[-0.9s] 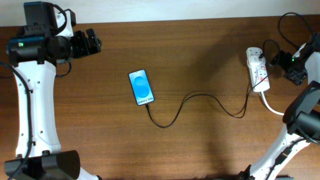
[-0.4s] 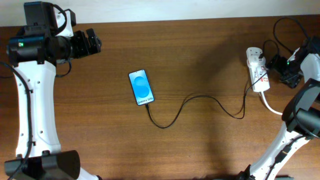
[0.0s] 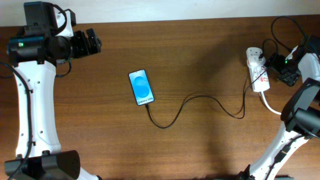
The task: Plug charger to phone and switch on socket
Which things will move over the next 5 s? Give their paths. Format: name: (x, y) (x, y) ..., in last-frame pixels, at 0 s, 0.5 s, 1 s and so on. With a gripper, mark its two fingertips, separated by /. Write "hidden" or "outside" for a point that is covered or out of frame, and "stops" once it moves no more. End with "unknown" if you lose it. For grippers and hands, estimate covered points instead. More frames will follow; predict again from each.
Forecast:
robot's right gripper: (266, 65)/(282, 78) (265, 66)/(281, 79) (264, 67)/(280, 81) (312, 61)/outside (271, 77)/(303, 83) (268, 80)/(298, 88) (263, 72)/(286, 82) (225, 57)/(252, 41) (223, 95)/(253, 78) (217, 112)/(242, 100) (215, 115)/(240, 104)

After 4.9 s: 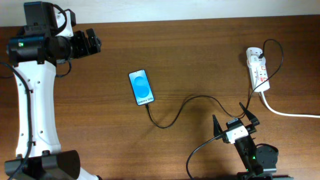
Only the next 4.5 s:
robot's left gripper: (75, 52)/(99, 44) (75, 52)/(99, 44) (68, 67)/(98, 65) (84, 103)/(111, 103) (83, 114)/(110, 116) stops

